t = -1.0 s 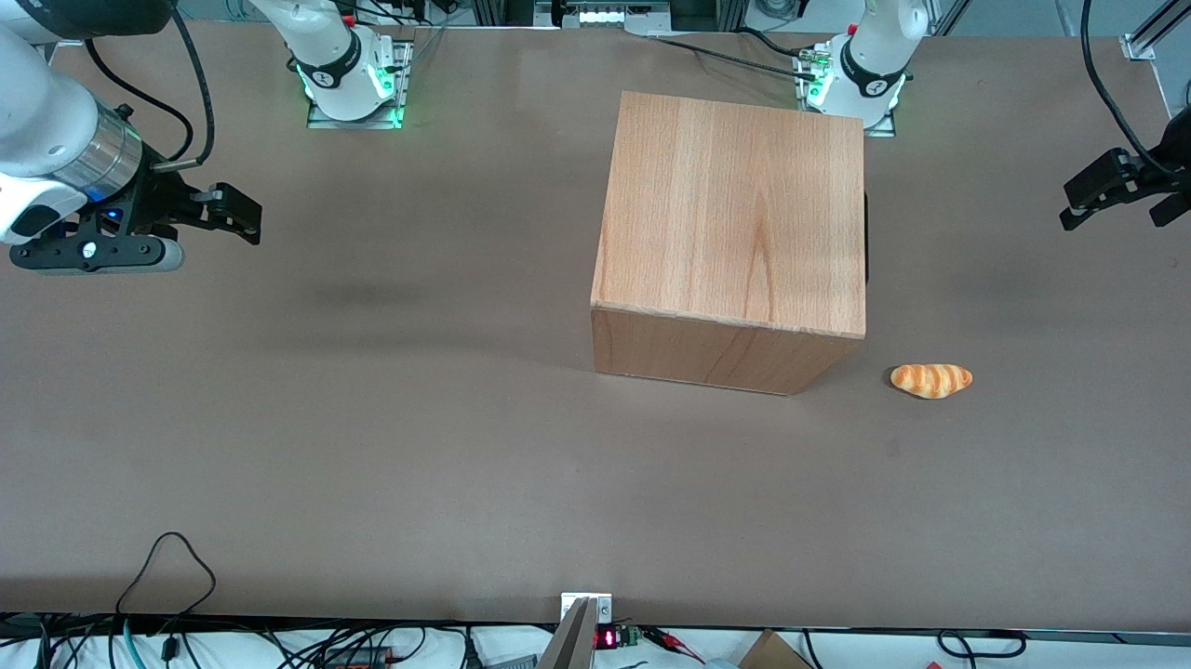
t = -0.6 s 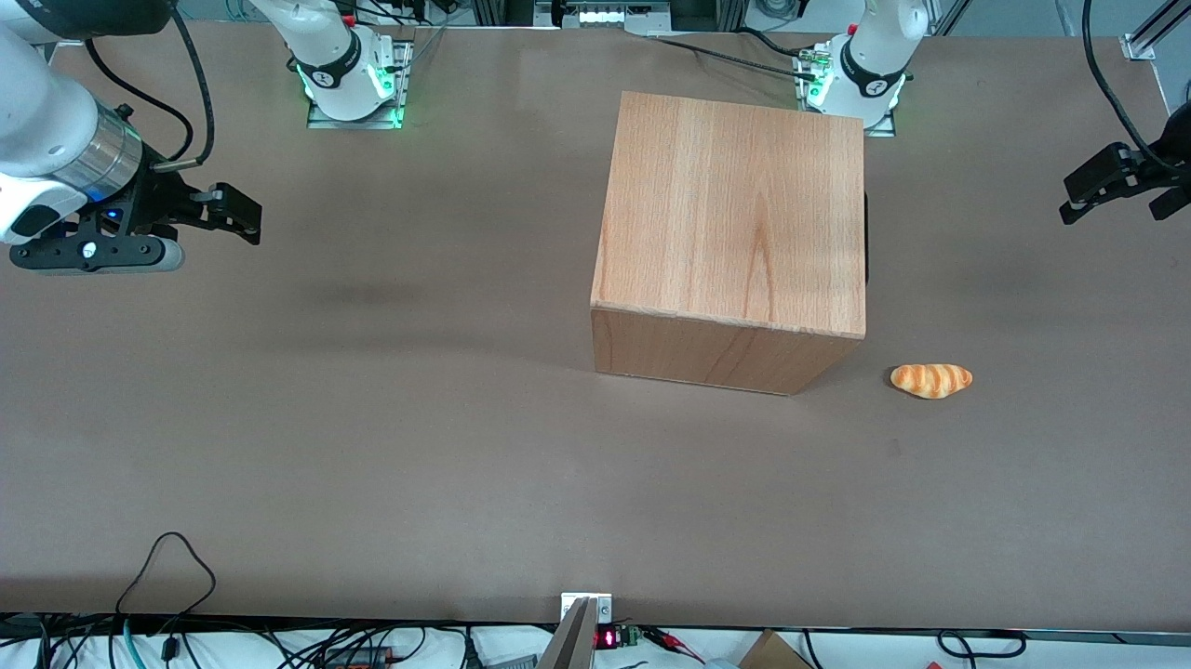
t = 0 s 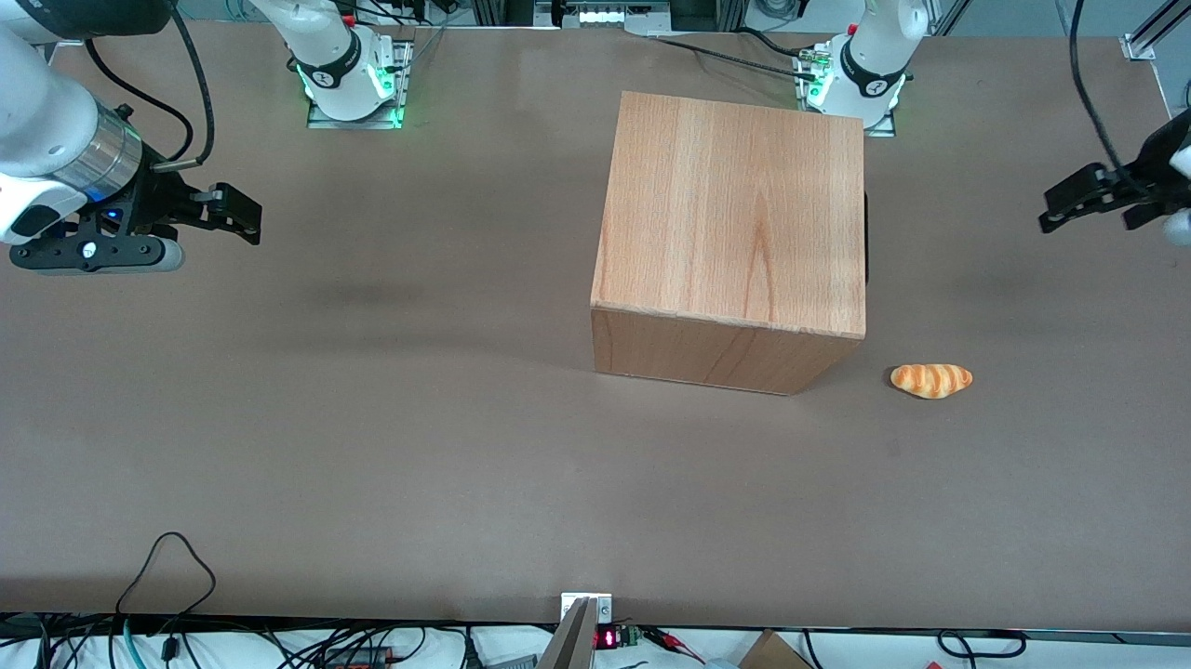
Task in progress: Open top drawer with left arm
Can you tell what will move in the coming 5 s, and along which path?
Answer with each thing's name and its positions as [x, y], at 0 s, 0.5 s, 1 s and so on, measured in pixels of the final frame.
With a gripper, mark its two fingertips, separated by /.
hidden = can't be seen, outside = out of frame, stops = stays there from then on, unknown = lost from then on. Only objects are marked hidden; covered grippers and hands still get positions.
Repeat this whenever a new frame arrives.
wooden top drawer with black handle: [759, 245] [759, 245] [759, 245] [759, 245] [759, 245] [759, 245] [759, 245] [770, 246] [805, 249] [827, 251] [847, 253]
right black gripper: [1042, 227]/[1046, 197] [970, 243]/[978, 220] [921, 252]/[930, 230] [888, 250]/[897, 231] [866, 245]/[872, 228] [860, 242]/[864, 227] [861, 243]/[863, 229] [870, 246]/[872, 233] [902, 253]/[906, 238] [924, 255]/[927, 240] [944, 256]/[948, 243]

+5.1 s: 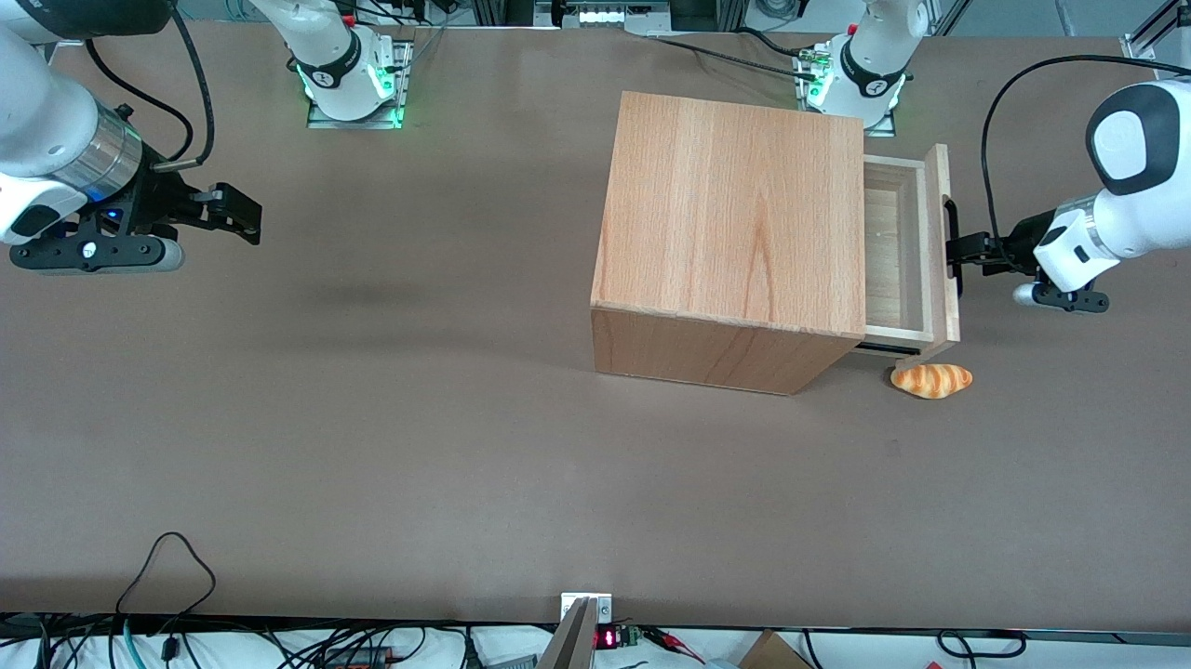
wooden top drawer with black handle: [850, 253] [875, 253] [896, 255] [914, 256] stops
right black gripper: [947, 256]/[951, 243] [972, 257]/[976, 244] [996, 258]/[1000, 245] [1022, 258]/[1027, 243] [1053, 254]/[1063, 234] [1084, 250]/[1099, 224] [1101, 246]/[1118, 215] [1078, 241]/[1090, 207] [1063, 233]/[1070, 199] [1068, 226]/[1074, 190] [1085, 221]/[1090, 184]

